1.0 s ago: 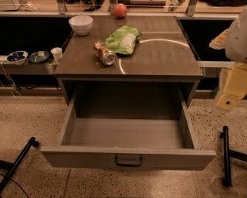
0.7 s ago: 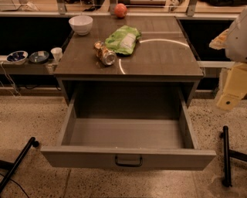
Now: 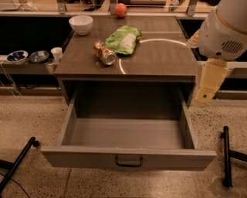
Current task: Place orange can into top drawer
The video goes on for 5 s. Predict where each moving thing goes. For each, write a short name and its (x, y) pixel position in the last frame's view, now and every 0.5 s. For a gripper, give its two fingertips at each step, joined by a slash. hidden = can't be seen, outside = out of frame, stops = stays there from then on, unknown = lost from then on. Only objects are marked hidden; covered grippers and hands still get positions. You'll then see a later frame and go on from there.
robot gripper: (199, 104)/(187, 44) (183, 99)/(172, 42) (171, 94)/(162, 40) (145, 81)/(150, 37) (130, 67)/(137, 31) (114, 61)/(123, 29) (102, 59)/(112, 30) (92, 60)/(103, 32) (86, 63)/(98, 37) (91, 63)/(98, 45) (99, 60)/(104, 43)

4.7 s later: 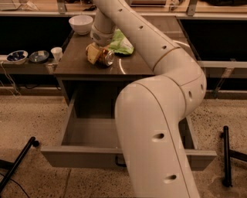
orange can: (100, 55) (110, 50) (119, 45) (126, 71) (124, 84) (127, 105) (129, 115) (130, 118) (132, 121) (131, 125) (132, 126)
robot gripper: (92, 63)/(98, 47) (102, 59)/(107, 41) (112, 56)/(116, 35) (121, 83)/(122, 62) (119, 95)/(120, 74) (123, 115)/(123, 97) (125, 124)/(125, 107) (126, 127)/(126, 110) (127, 131)/(127, 113) (127, 135)/(126, 109) (129, 139)/(127, 104)

